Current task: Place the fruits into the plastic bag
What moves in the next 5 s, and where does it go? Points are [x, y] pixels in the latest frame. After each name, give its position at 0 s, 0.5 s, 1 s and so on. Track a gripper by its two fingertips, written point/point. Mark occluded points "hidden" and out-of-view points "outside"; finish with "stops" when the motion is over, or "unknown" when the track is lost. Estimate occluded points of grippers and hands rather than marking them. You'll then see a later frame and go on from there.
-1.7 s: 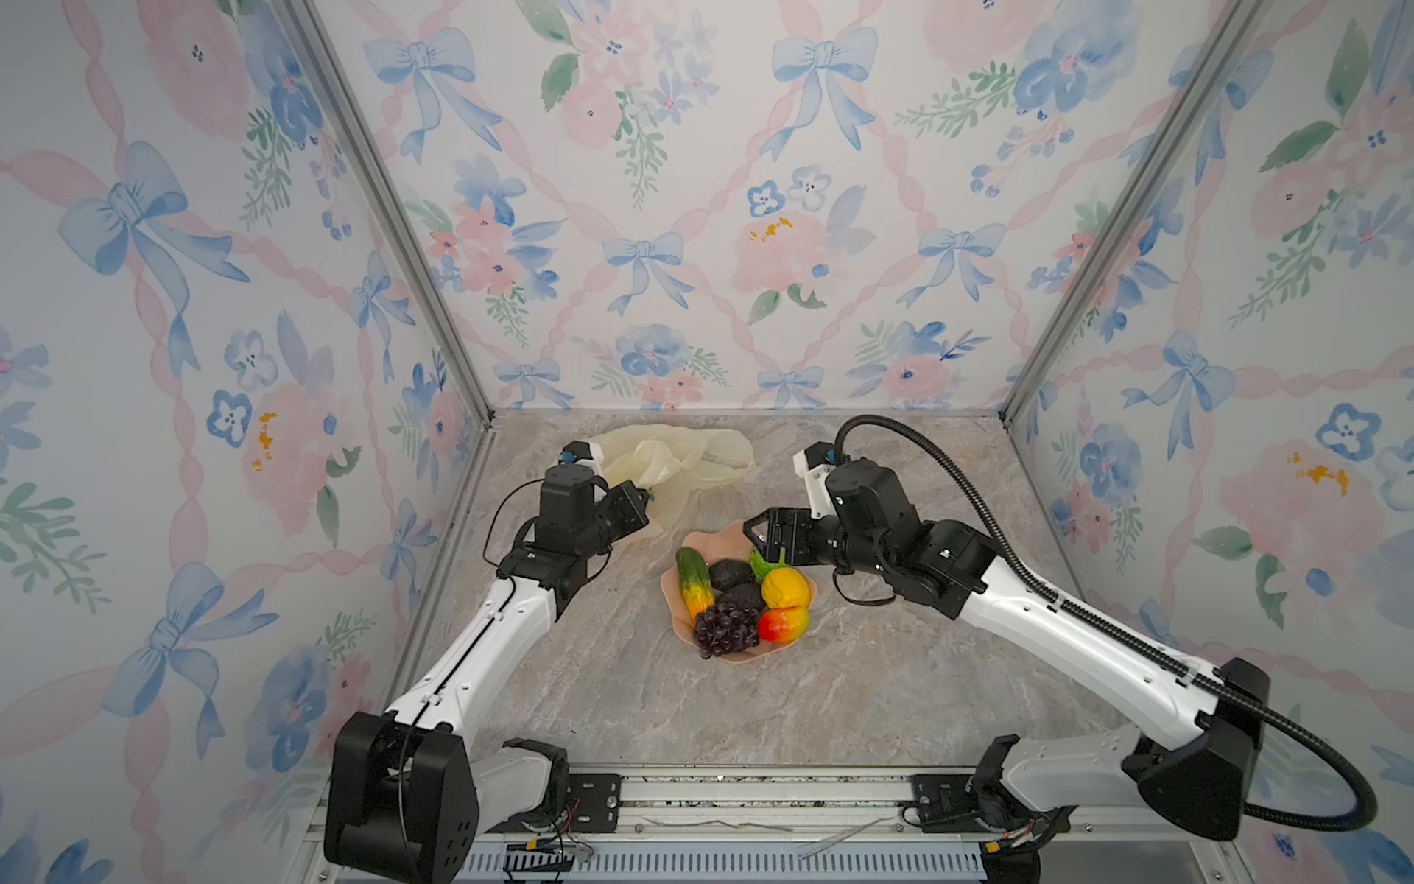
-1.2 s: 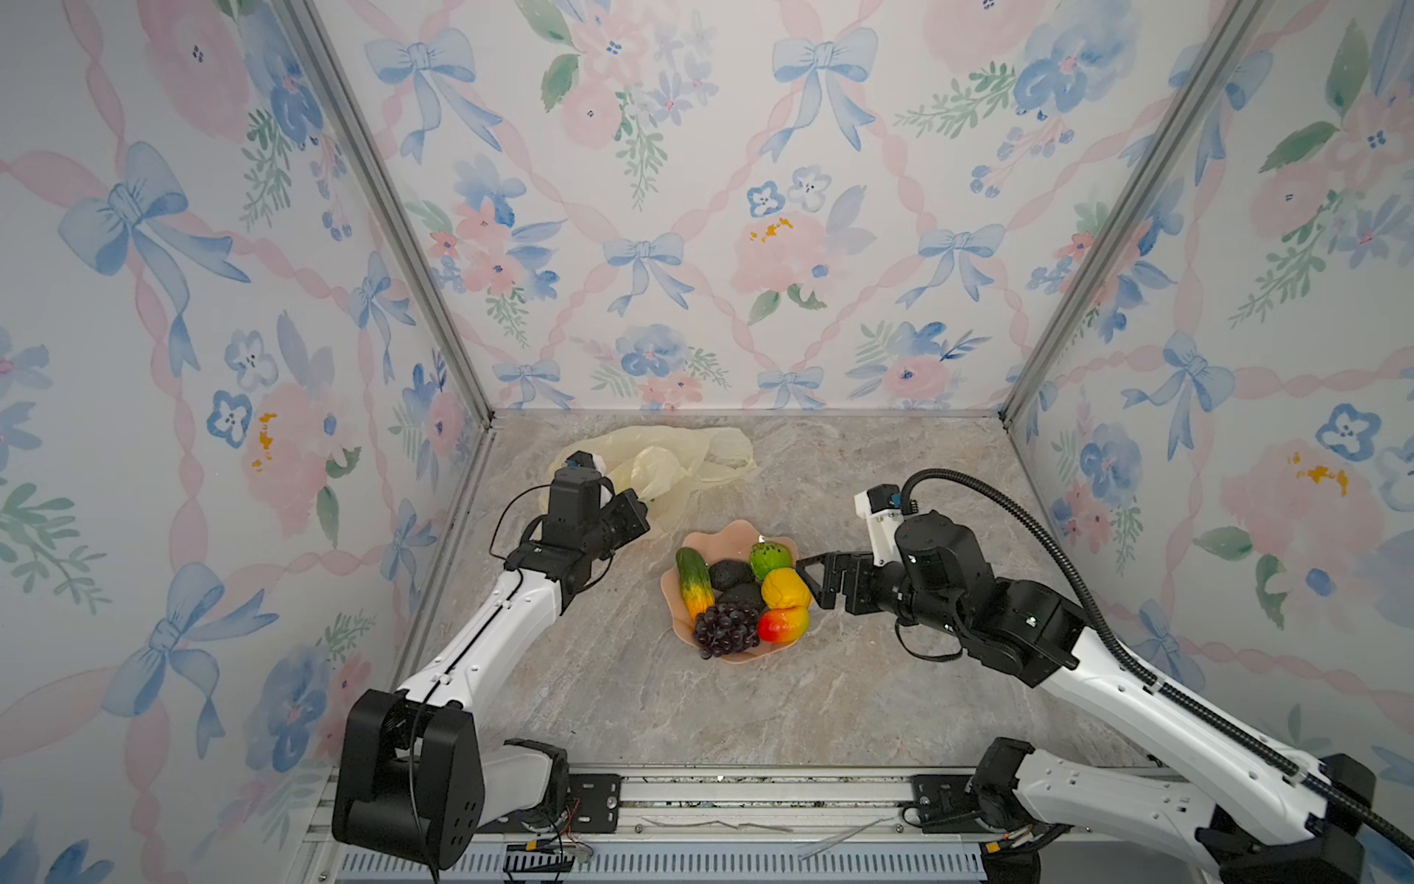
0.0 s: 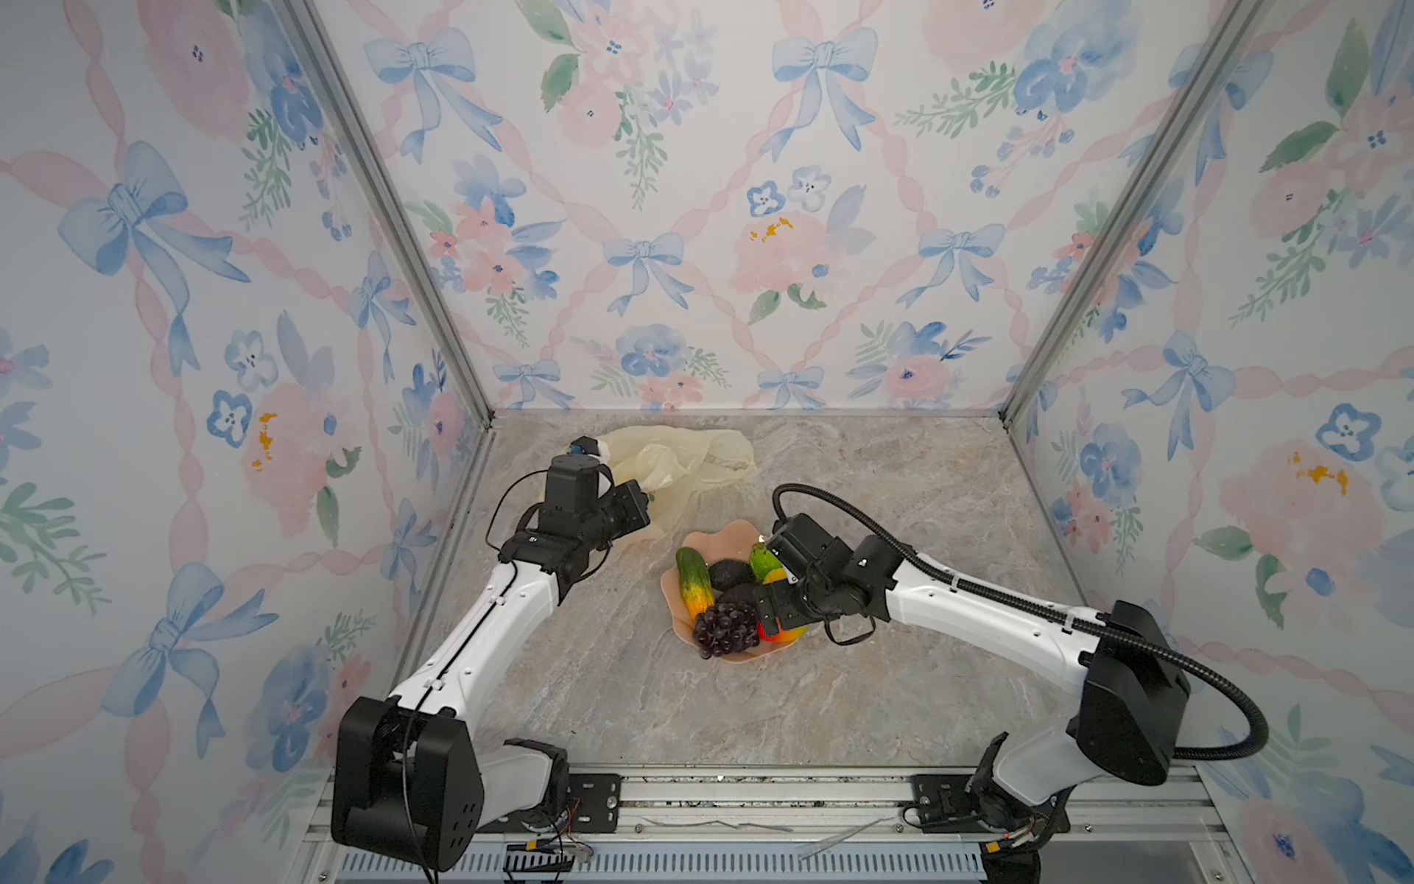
round green fruit: [771, 561] [771, 561] [771, 561] [771, 561] [771, 561] [769, 561] [759, 558] [747, 554] [739, 551] [729, 538] [706, 517]
robot's right gripper: [758, 616]/[811, 601] [764, 607]/[817, 591] [765, 577]/[818, 564] [741, 569]/[791, 553] [747, 569]/[788, 551] [749, 564]/[777, 551] [737, 555]/[764, 542] [729, 549]/[756, 538] [725, 547]/[751, 538] [729, 533]/[753, 532] [699, 494]/[716, 505]

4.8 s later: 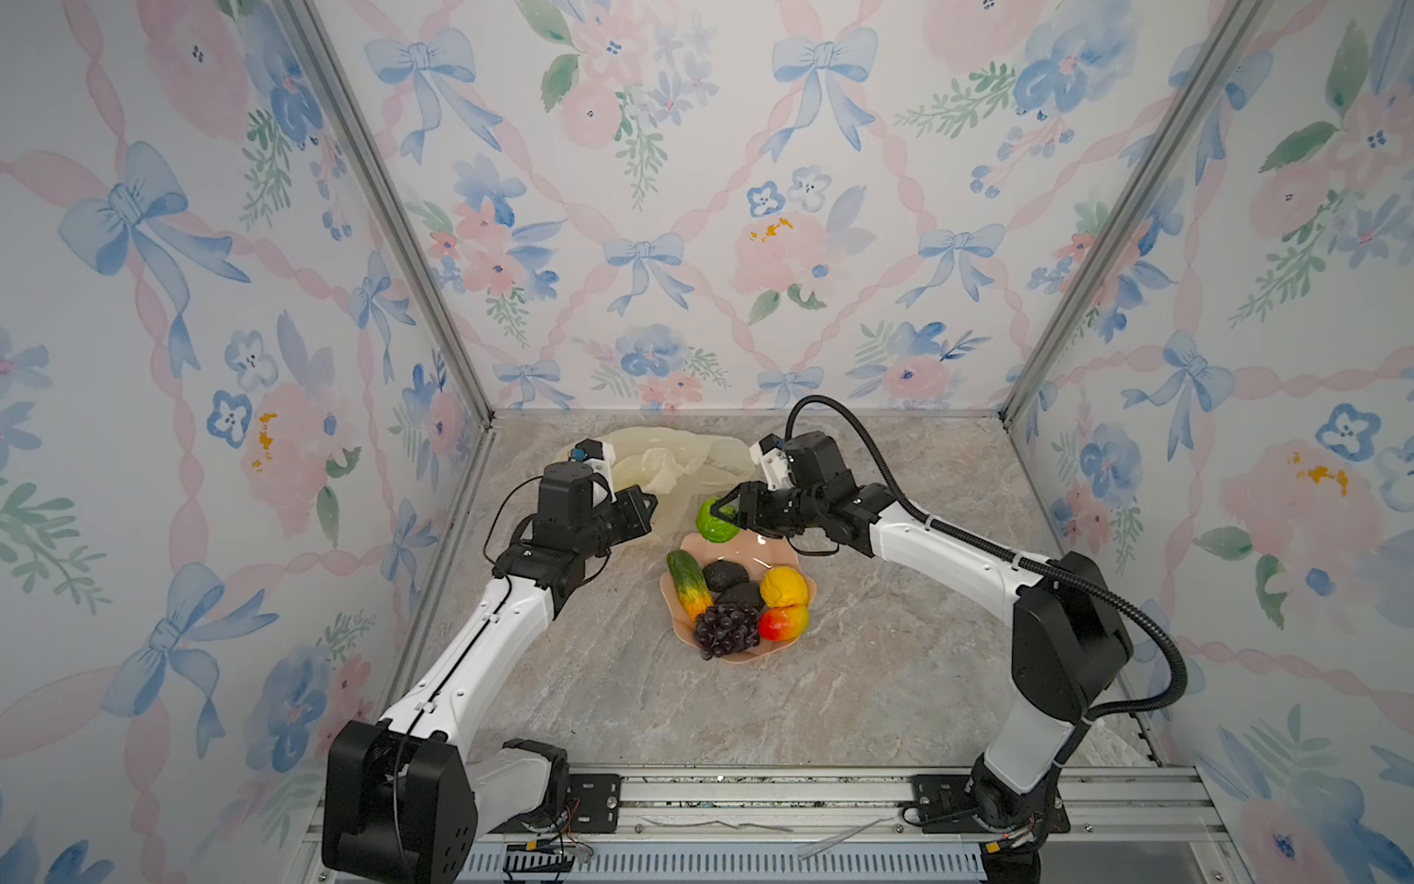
round green fruit: [718, 519] [689, 513] [672, 492] hidden hidden hidden hidden [647, 506] stops
robot's left gripper: [655, 500]/[656, 500] [660, 495]/[661, 495] [670, 491]/[671, 491] [676, 491]/[677, 491] [680, 486]/[680, 486] [682, 484]/[682, 483] [683, 483]/[683, 483] [664, 475]/[665, 475] [652, 475]/[652, 475] stops
robot's right gripper: [713, 510]/[732, 517] [688, 500]/[702, 513] [665, 478]/[678, 493] [635, 471]/[648, 485] [629, 482]/[644, 496] [625, 478]/[645, 498] [615, 466]/[640, 494] [616, 460]/[643, 487] [641, 458]/[678, 481] [687, 479]/[731, 494] [739, 529]/[792, 519]

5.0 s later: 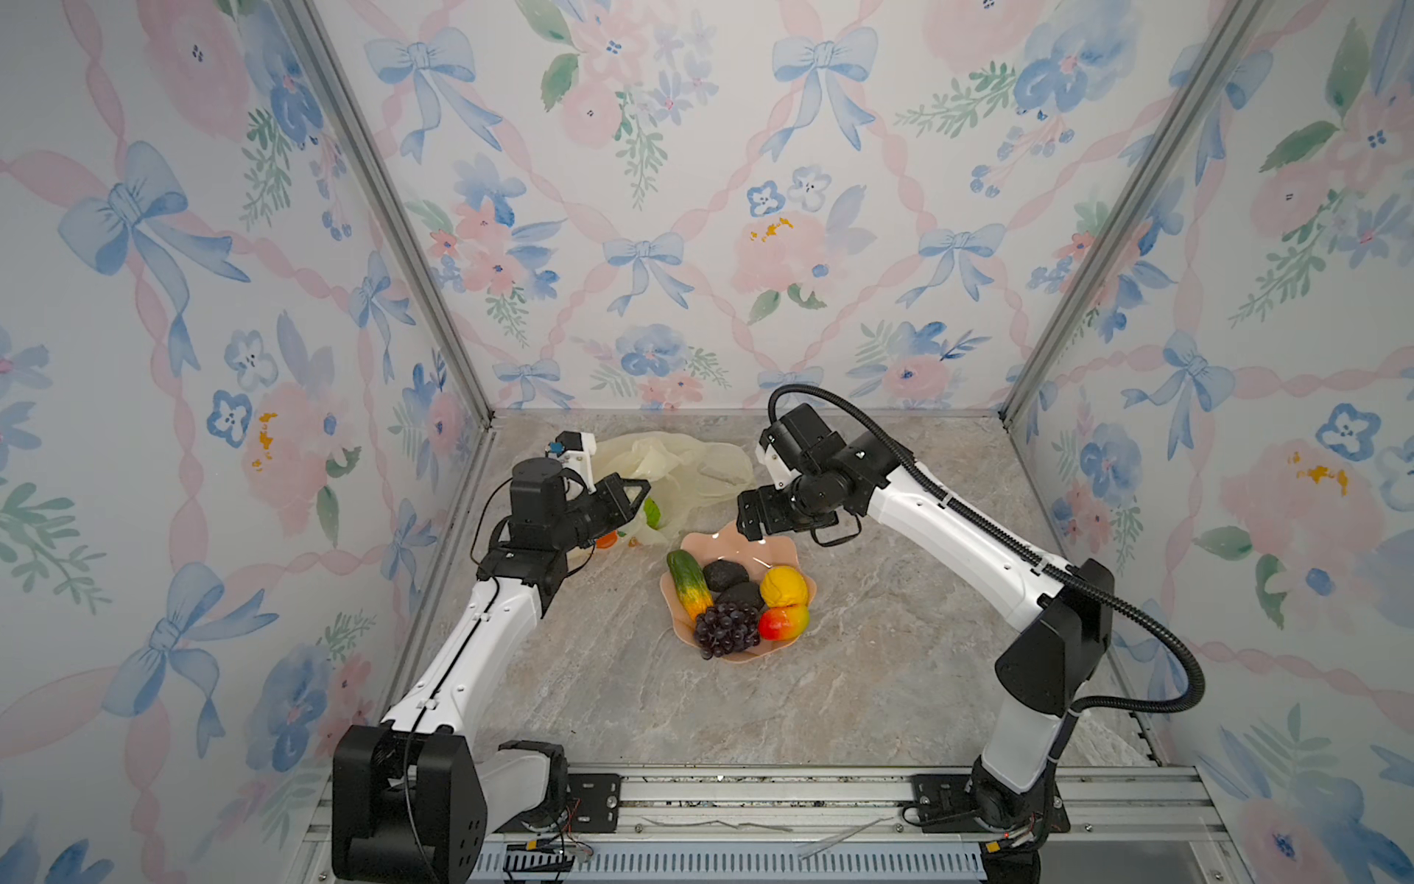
round yellow fruit: [787, 590] [787, 590] [787, 590] [787, 590] [786, 590] [782, 588] [774, 581] [765, 563] [756, 546] [702, 514] [665, 504]
red and yellow mango: [782, 625] [782, 625] [782, 625] [782, 625] [782, 625] [782, 623] [784, 615] [778, 606] stops
robot's right gripper: [739, 529]/[792, 519] [777, 579]/[831, 560] [772, 594]/[823, 573] [766, 604]/[817, 583] [763, 600]/[805, 582] [766, 594]/[796, 582] [760, 584]/[787, 574] [750, 562]/[777, 555] [750, 542]/[775, 546] [703, 503]/[719, 516] [646, 491]/[660, 505]

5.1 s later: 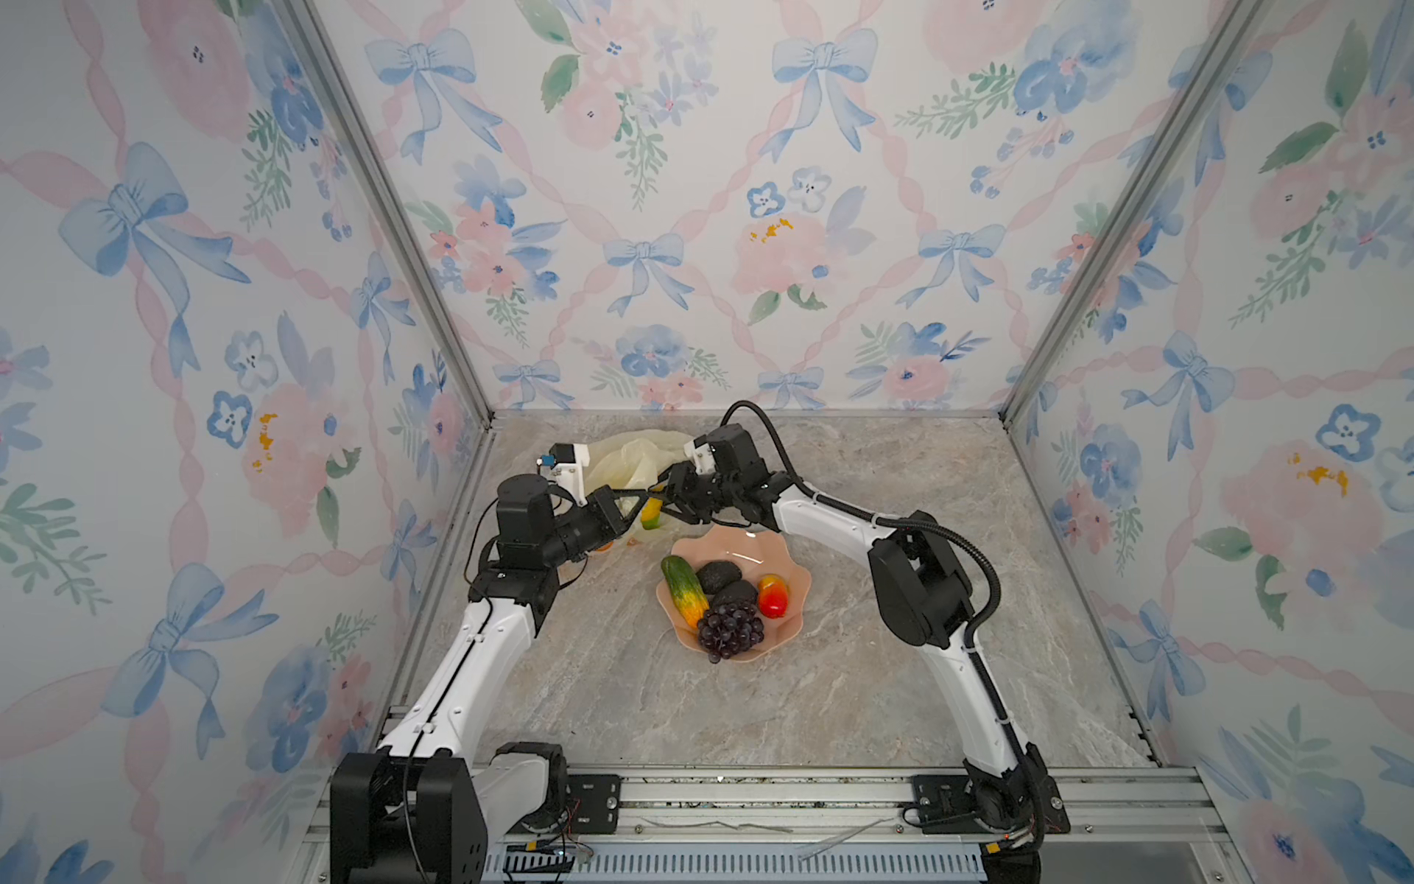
round yellow fruit: [658, 504] hidden hidden hidden [669, 471] stops
robot's left gripper: [646, 494]/[647, 494] [661, 498]/[662, 498] [640, 484]/[640, 484] [623, 464]/[623, 463] [621, 468]/[622, 467] [620, 474]/[621, 474] [621, 484]/[621, 484] [626, 490]/[627, 490] [629, 496]/[629, 495] stops
robot's right gripper: [641, 491]/[655, 505] [614, 476]/[634, 500] [614, 473]/[641, 502] [622, 470]/[653, 496] [638, 464]/[676, 483] [706, 506]/[752, 507] [767, 554]/[817, 547] [792, 588]/[845, 576] [807, 605]/[861, 586] [813, 621]/[865, 594] [812, 627]/[863, 599]

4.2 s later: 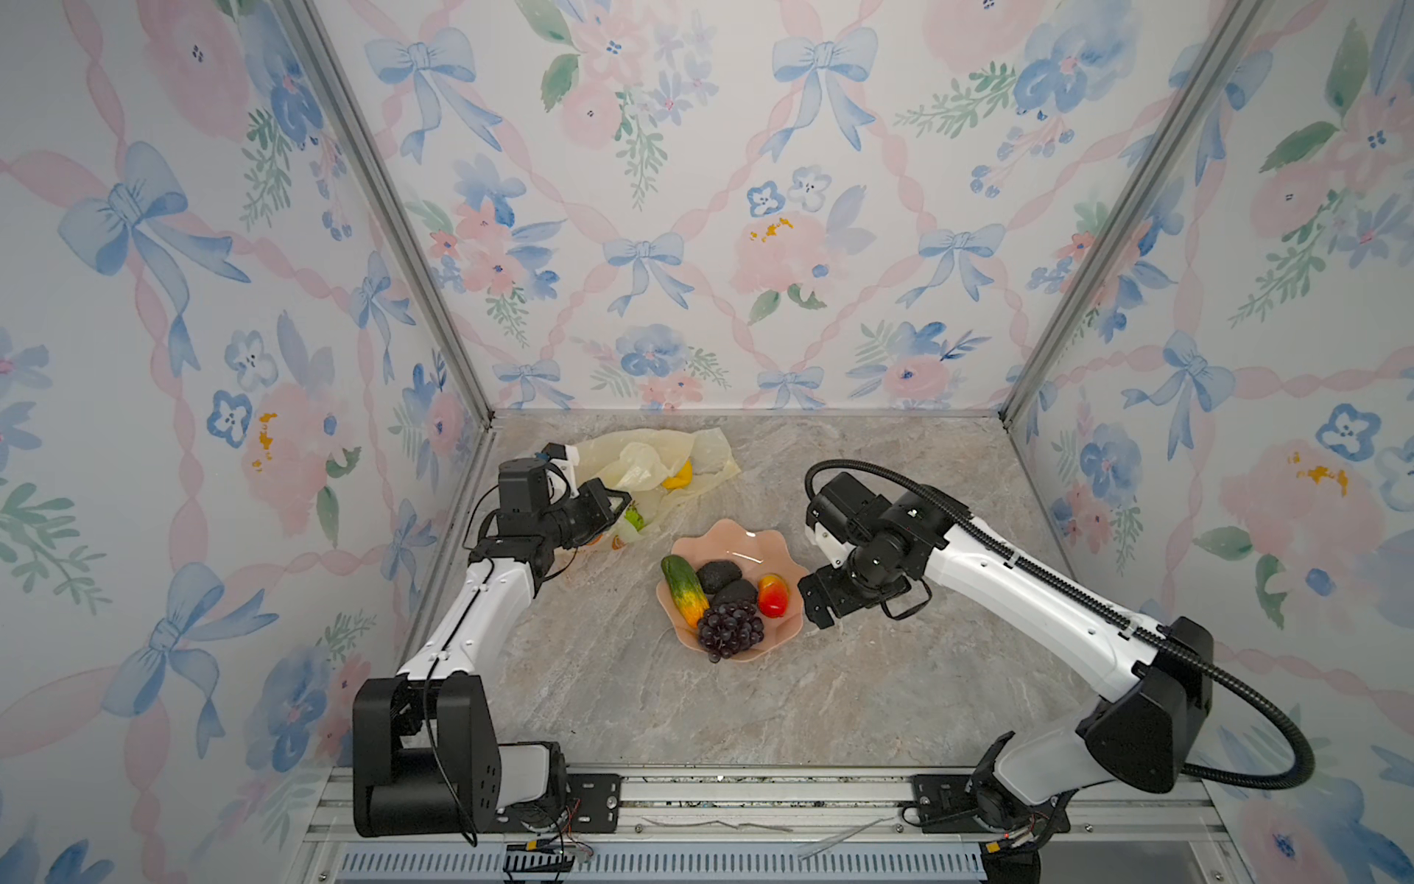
robot's right gripper: [810, 617]/[863, 594] [813, 624]/[864, 596] [814, 632]/[865, 605] [796, 628]/[845, 603] [766, 607]/[814, 587] [756, 601]/[799, 584] [757, 595]/[788, 583] [760, 594]/[780, 587] [758, 594]/[785, 585] [758, 604]/[793, 588] [762, 609]/[799, 589]

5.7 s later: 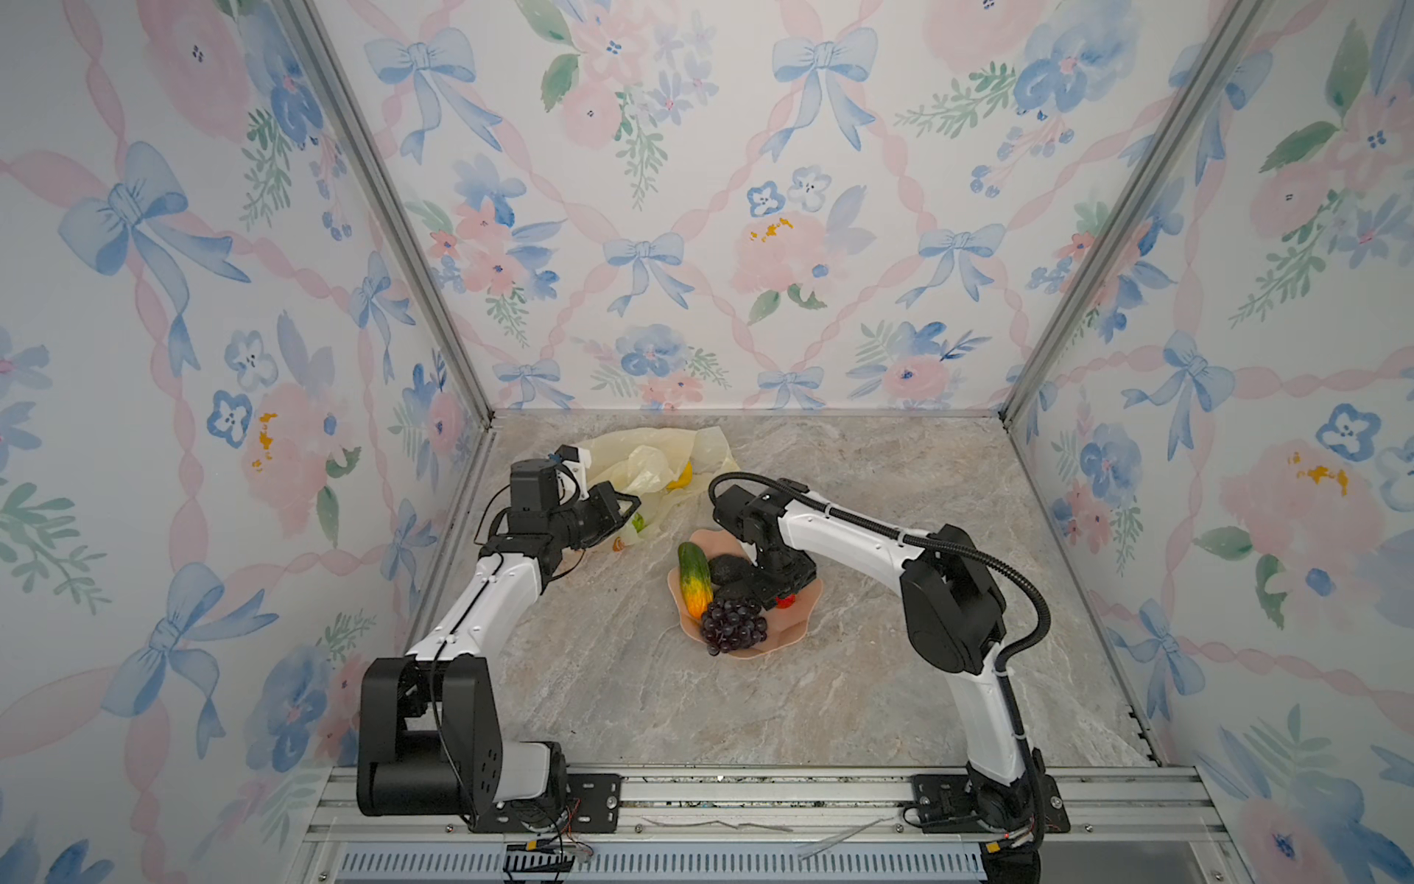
red and yellow mango: [782, 588] [784, 583] hidden [762, 524] [738, 522] [719, 514] [711, 511] [695, 505] [670, 499] hidden hidden
robot's right gripper: [770, 606]/[794, 590] [772, 596]/[791, 583] [768, 576]/[790, 567] [763, 547]/[784, 545] [728, 528]/[745, 532] [708, 522]/[724, 528] [700, 521]/[717, 527] [686, 510]/[702, 516] [658, 503]/[673, 510] [635, 492]/[651, 504] [623, 483]/[645, 500]

